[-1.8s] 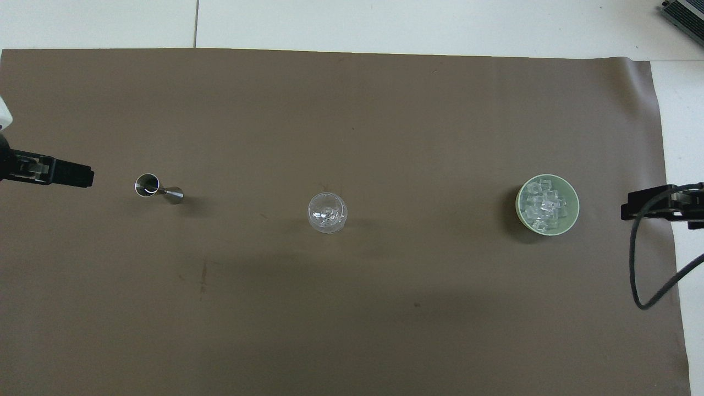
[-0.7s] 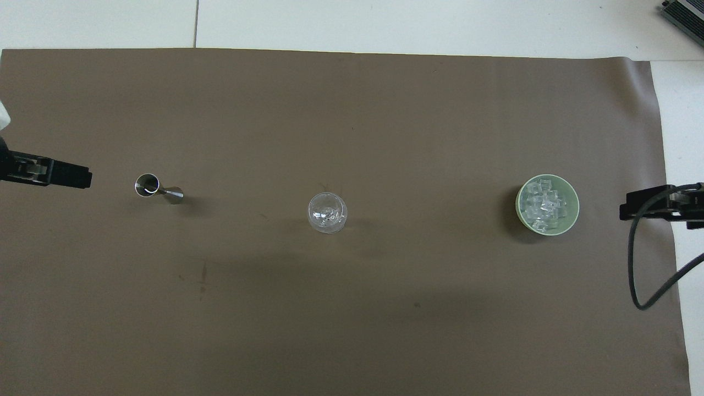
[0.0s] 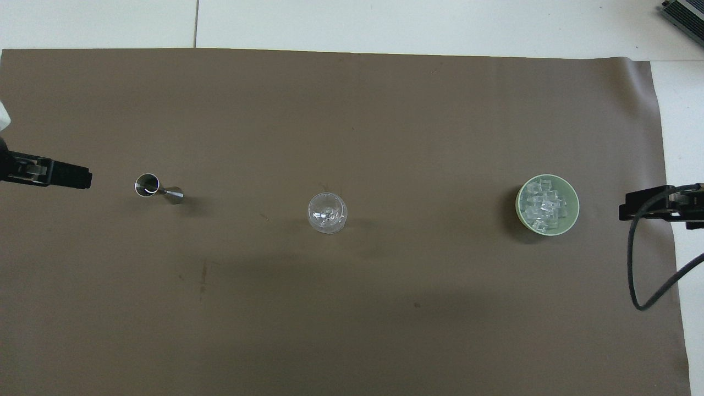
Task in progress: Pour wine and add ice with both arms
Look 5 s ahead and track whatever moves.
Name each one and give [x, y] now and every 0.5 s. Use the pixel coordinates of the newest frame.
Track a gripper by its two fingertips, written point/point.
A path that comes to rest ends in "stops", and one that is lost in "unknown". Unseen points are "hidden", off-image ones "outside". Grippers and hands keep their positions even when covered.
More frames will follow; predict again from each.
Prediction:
robot's left gripper: [85, 179]/[22, 171] [85, 179]/[22, 171] [85, 179]/[22, 171] [85, 179]/[22, 171] [93, 184]/[31, 175] [93, 186]/[30, 180] [98, 168]/[40, 175] [104, 135]/[63, 164] [119, 113]/[93, 153] [109, 104]/[93, 151] [106, 108]/[95, 155]

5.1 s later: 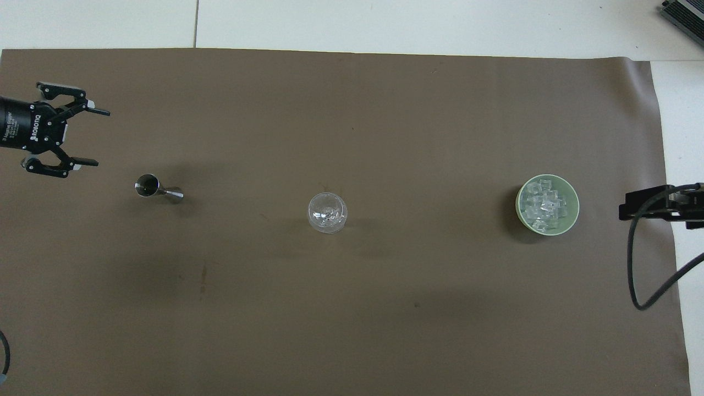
robot's left gripper: [105, 112]/[95, 158] [109, 117]/[102, 163] [113, 134]/[108, 177] [125, 150]/[121, 192] [138, 167]/[136, 206] [150, 177]/[151, 215] [154, 176]/[156, 215] [154, 174]/[157, 213] [158, 174]/[161, 214] stops

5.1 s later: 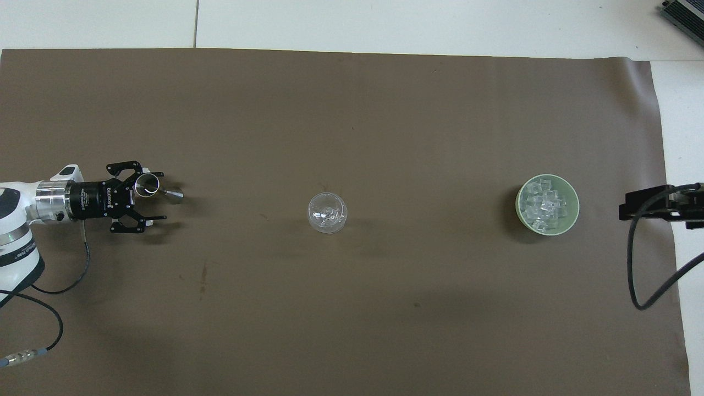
steel jigger: [157, 189] [157, 189] [157, 190] [161, 199] [161, 201] [157, 198] [150, 188] [132, 165] [127, 159] [120, 153] [113, 152]
robot's left gripper: [162, 175]/[164, 214] [165, 179]/[167, 218] [173, 191]/[174, 207] [174, 196]/[175, 206] [173, 196]/[174, 206] [166, 186]/[166, 196] [163, 178]/[163, 188] [149, 159]/[149, 170] [139, 147]/[139, 160] [142, 151]/[142, 163] [133, 148]/[132, 161]

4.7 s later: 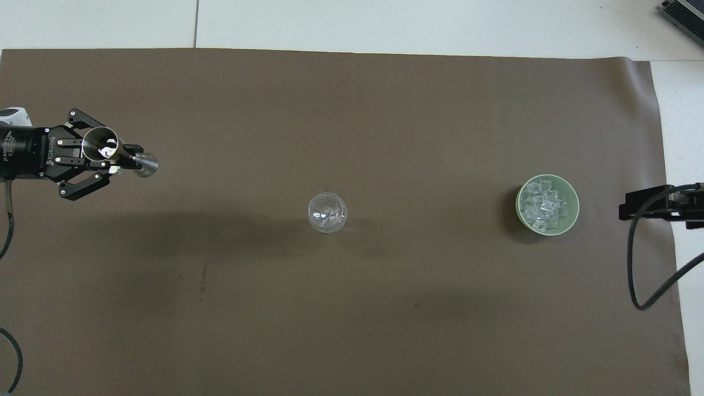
steel jigger: [117, 152] [110, 152] [103, 152] [124, 158] [178, 169] [228, 172] [264, 179] [280, 190] [292, 187] [298, 189] [302, 192]
robot's left gripper: [139, 150]/[138, 163] [130, 148]/[129, 162] [122, 149]/[122, 163] [147, 164]/[146, 177] [203, 169]/[201, 181] [244, 164]/[243, 176] [269, 180]/[268, 192] [281, 184]/[280, 195] [285, 180]/[284, 191] [290, 176]/[288, 187] [291, 181]/[288, 192]

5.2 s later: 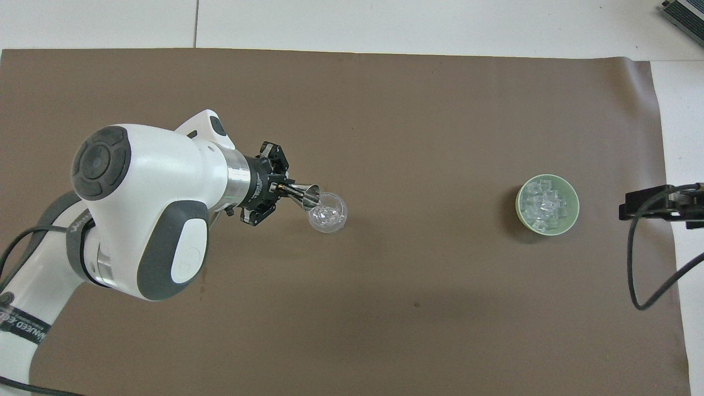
steel jigger: [303, 192] [309, 195] [310, 195] [311, 198] [310, 200] [306, 198] [280, 181] [251, 163] [217, 150] [204, 151] [178, 158]
robot's left gripper: [290, 180]/[287, 191] [295, 178]/[291, 189] [297, 177]/[293, 187] [290, 179]/[285, 189] [292, 184]/[287, 193] [289, 181]/[285, 191] [275, 170]/[272, 181] [241, 152]/[241, 163] [218, 144]/[220, 156] [188, 151]/[189, 163] [183, 154]/[184, 165]
robot's right gripper: [687, 222]/[624, 213] [687, 222]/[624, 213] [687, 222]/[624, 213] [687, 222]/[624, 213] [687, 222]/[624, 213] [687, 222]/[624, 213] [687, 222]/[624, 213] [687, 222]/[624, 213] [664, 217]/[603, 215] [632, 202]/[579, 212] [610, 207]/[563, 229]

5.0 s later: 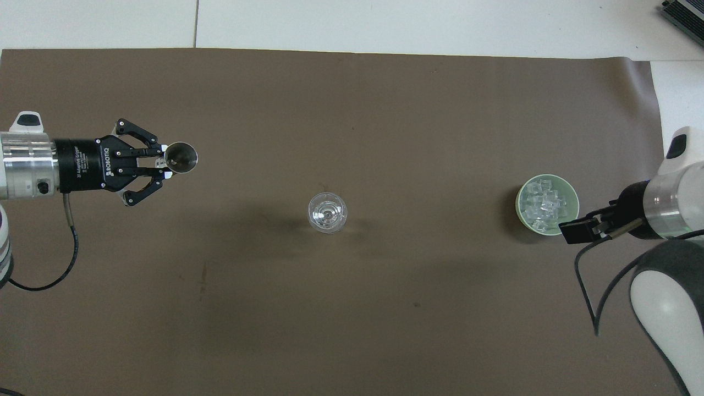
steel jigger: [178, 158] [173, 159] [170, 158] [165, 163] [155, 165] [140, 160] [130, 159] [131, 164] [136, 170] [141, 175] [144, 179]
clear ice cube: [547, 216] [547, 216] [547, 216] [547, 216] [547, 216] [547, 216] [547, 216] [545, 216] [548, 212] [547, 209] [527, 220]
robot's left gripper: [183, 153]/[184, 165] [179, 155]/[181, 167] [177, 153]/[179, 165] [181, 156]/[182, 168] [167, 161]/[168, 172] [153, 156]/[154, 166] [144, 155]/[145, 165] [144, 161]/[145, 171] [149, 166]/[149, 175] [155, 173]/[155, 182] [156, 171]/[156, 185]
robot's right gripper: [611, 207]/[564, 228] [585, 208]/[544, 231] [562, 201]/[527, 226] [564, 195]/[533, 221] [563, 196]/[534, 221] [557, 201]/[537, 218] [557, 202]/[541, 216] [552, 206]/[545, 212] [554, 205]/[547, 210] [559, 199]/[551, 204] [541, 213]/[530, 218]

